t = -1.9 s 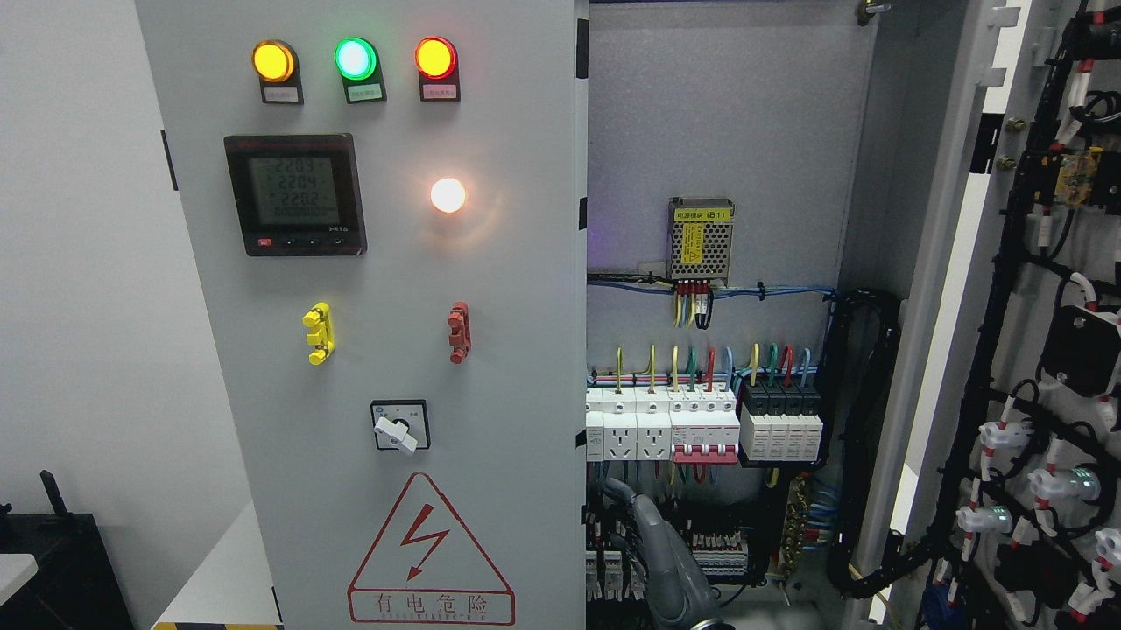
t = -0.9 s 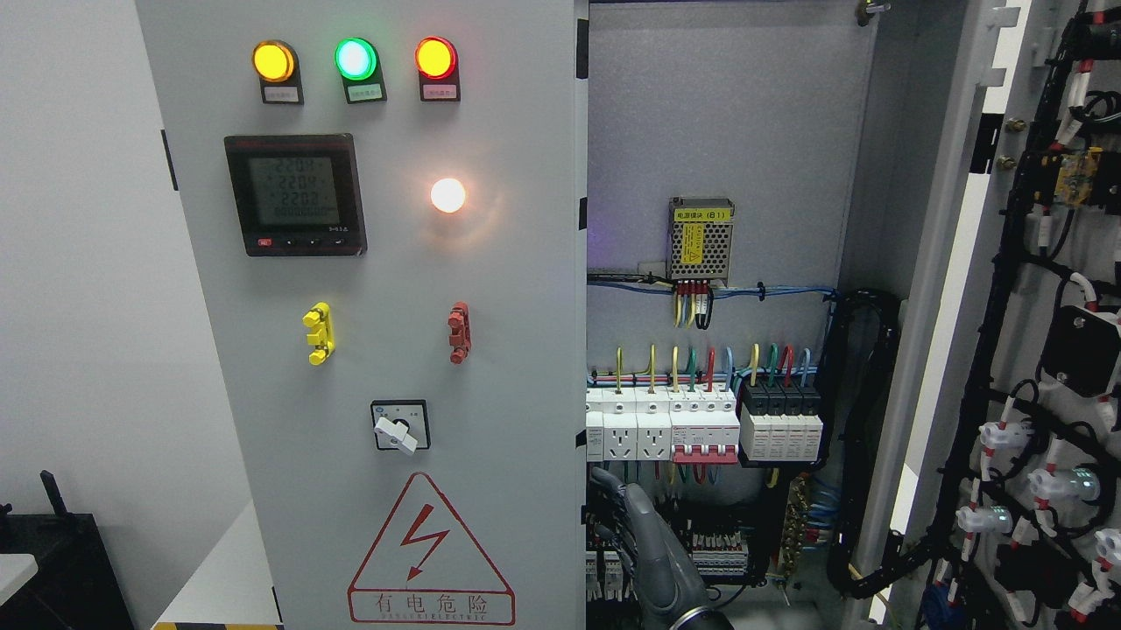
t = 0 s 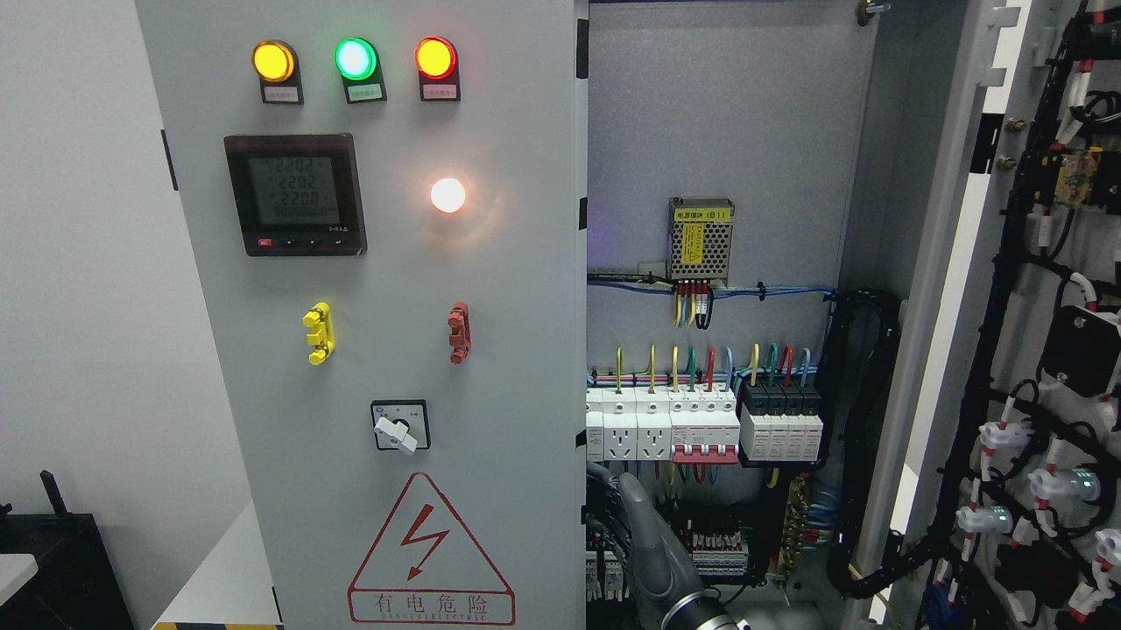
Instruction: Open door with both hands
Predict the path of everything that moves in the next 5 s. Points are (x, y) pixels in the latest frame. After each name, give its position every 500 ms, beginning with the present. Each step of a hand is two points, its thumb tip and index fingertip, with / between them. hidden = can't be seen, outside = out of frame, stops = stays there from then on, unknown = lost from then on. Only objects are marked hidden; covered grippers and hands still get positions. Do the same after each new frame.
right robot hand: (627, 478)/(578, 469) (631, 478)/(575, 469) (629, 473)/(573, 469) (626, 470)/(571, 470) (623, 467)/(569, 471) (622, 467)/(567, 472) (621, 466)/(565, 473) (619, 470)/(563, 477) (616, 473)/(561, 480) (611, 478)/(559, 486) (605, 483)/(555, 494)

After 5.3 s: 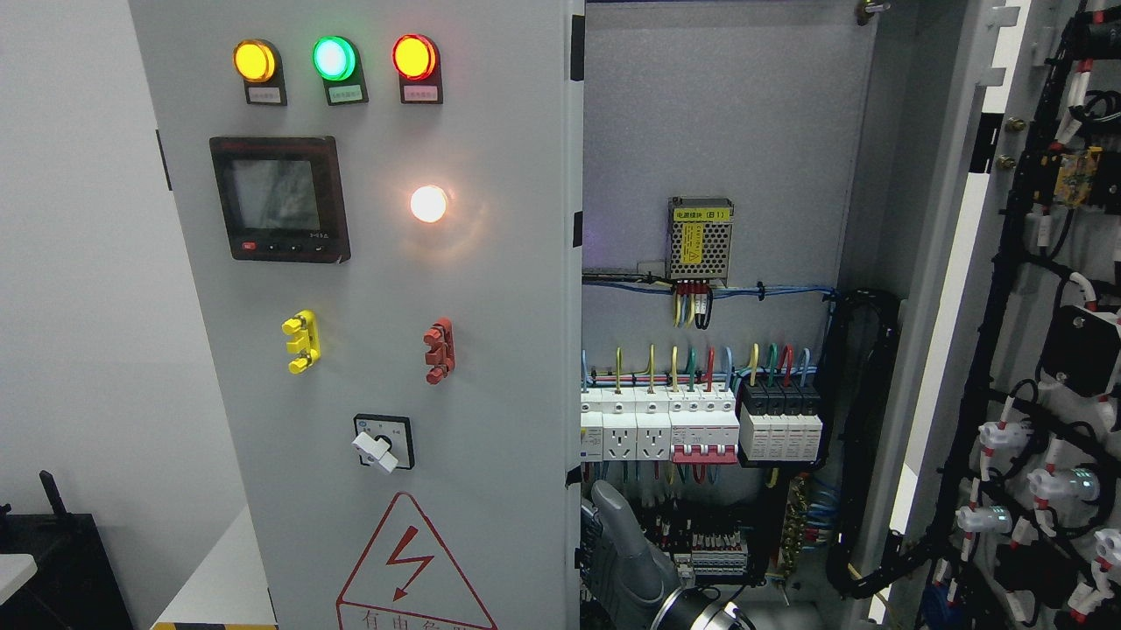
grey cabinet door with indicator lights and meter: (382, 310) (379, 311) (374, 313) (368, 315) (359, 316) (350, 318) (339, 319) (326, 321) (302, 323) (263, 324) (210, 324)
right robot hand: (601, 486)/(554, 499) (593, 502)/(547, 516) (584, 516)/(540, 534) (576, 521)/(531, 543) (565, 534)/(518, 557) (551, 552)/(503, 574) (533, 571)/(486, 591) (513, 590)/(468, 609) (503, 600)/(454, 619) outside outside

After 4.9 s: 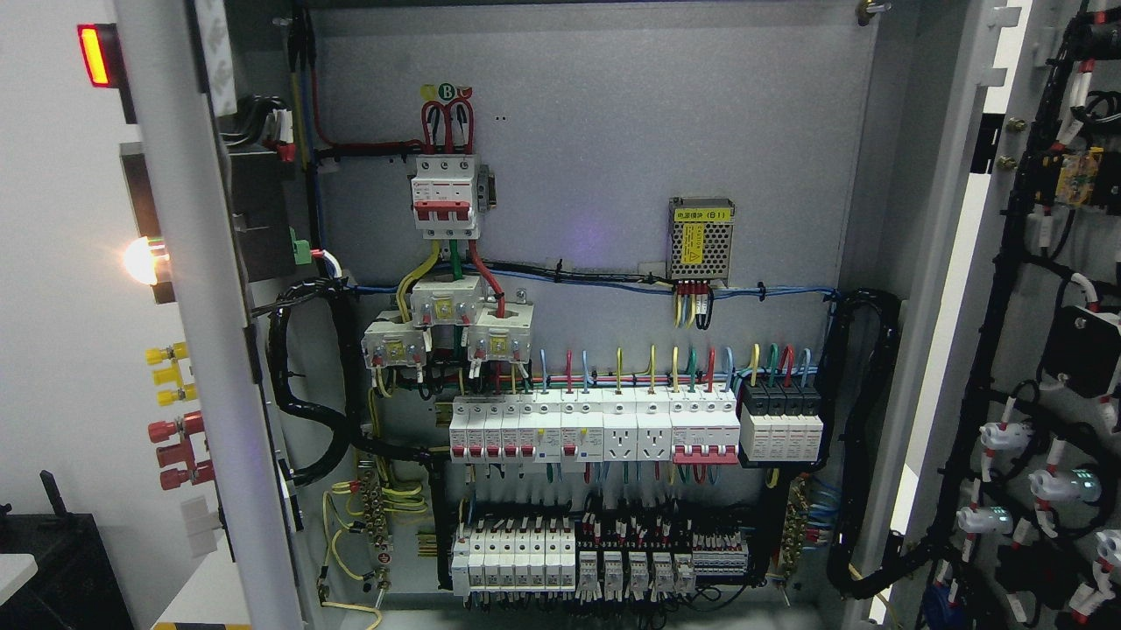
grey cabinet door with indicator lights and meter: (221, 324) (165, 324) (133, 327) (113, 334) (107, 342) stops
robot's right hand: outside outside outside outside outside outside outside (427, 568) (504, 603) outside outside

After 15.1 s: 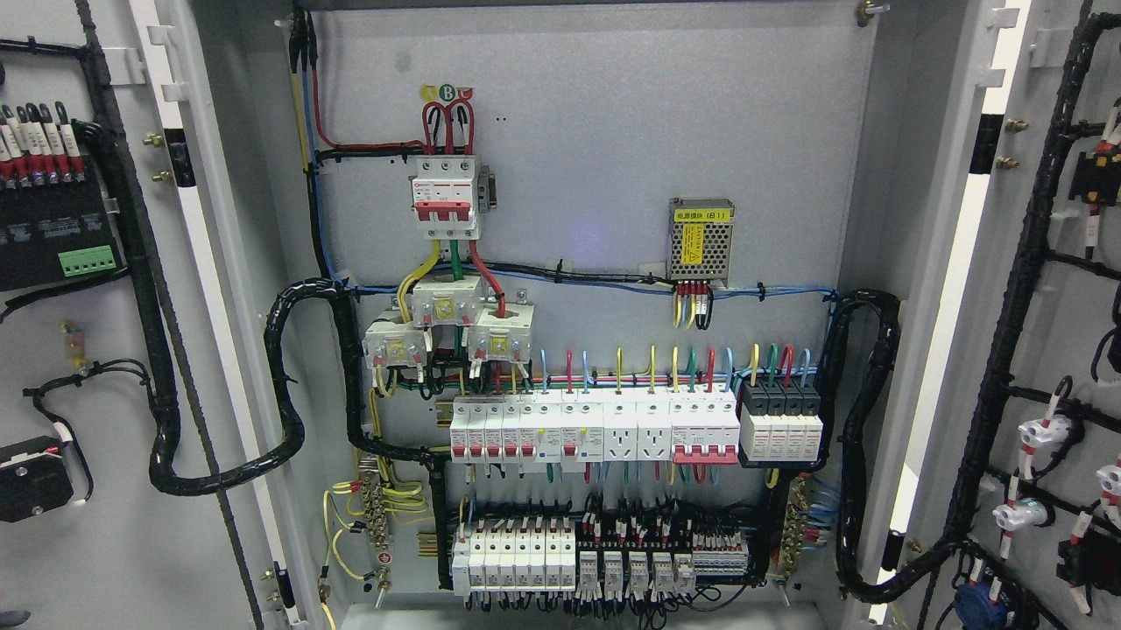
left robot hand: (12, 628)/(25, 614) (26, 613)/(21, 590) outside outside outside outside outside outside outside outside outside

